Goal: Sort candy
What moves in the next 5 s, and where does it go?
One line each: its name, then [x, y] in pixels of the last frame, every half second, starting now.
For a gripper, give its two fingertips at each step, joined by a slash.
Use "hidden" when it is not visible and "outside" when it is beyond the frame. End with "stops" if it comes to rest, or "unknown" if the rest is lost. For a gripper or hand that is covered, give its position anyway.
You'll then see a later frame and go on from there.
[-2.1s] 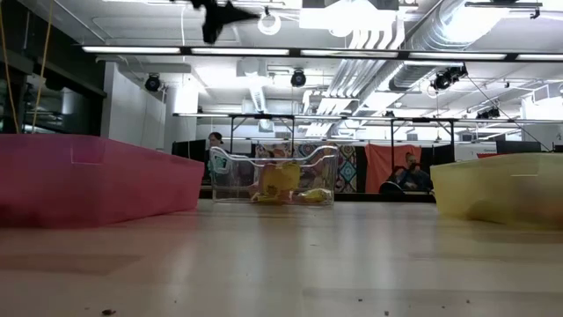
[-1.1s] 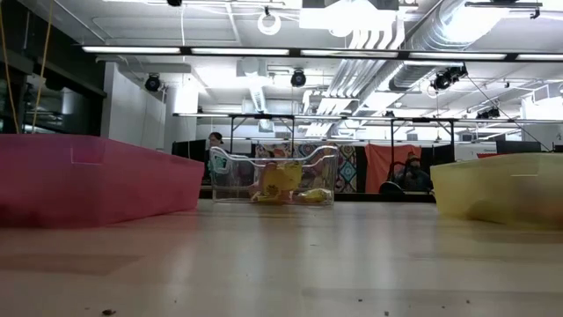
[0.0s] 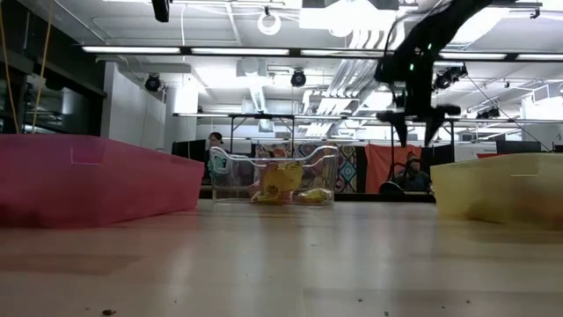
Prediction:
yellow candy packet: hidden hidden hidden hidden [422, 197] [422, 197] [420, 193] [395, 126] [352, 32] [327, 21] [312, 82]
robot's right gripper: [403, 145]/[424, 143] [427, 197]/[447, 189] [436, 197]/[446, 193] [404, 136]/[404, 136] [403, 137]/[407, 137] [410, 177]/[431, 177] [411, 204]/[430, 202] [392, 150]/[393, 150] [350, 6]/[350, 6] [321, 21]/[321, 22] [294, 95]/[295, 96]

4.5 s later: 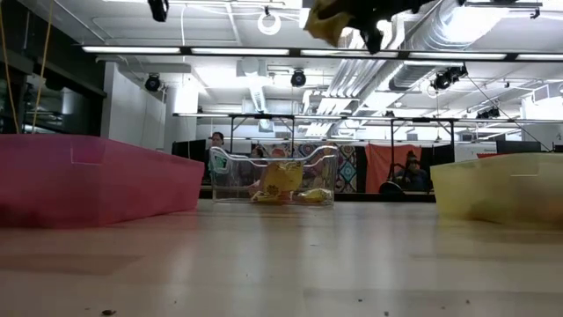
yellow candy packet: [327, 21] [312, 82] [297, 143] [288, 180] stops
robot's left gripper: outside outside outside outside outside outside [142, 33]/[142, 33] [144, 38]/[144, 38] stops
robot's right gripper: [321, 21]/[321, 22] [294, 95]/[295, 96] [293, 75]/[302, 90] outside outside outside outside outside outside [454, 14]/[454, 14] [452, 56]/[452, 56]

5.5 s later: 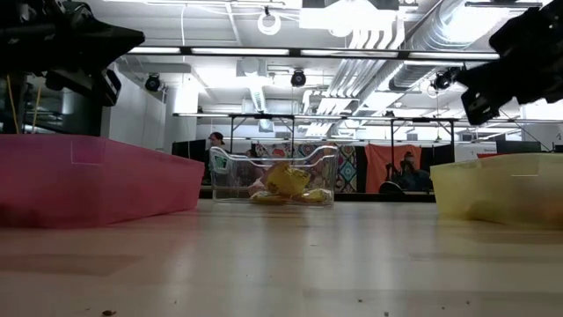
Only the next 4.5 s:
robot's left gripper: [143, 38]/[143, 38] [145, 46]/[145, 46] [145, 46]/[145, 46] [143, 72]/[143, 72] stops
robot's right gripper: [457, 84]/[457, 85] [456, 61]/[456, 61] [456, 72]/[456, 72] stops

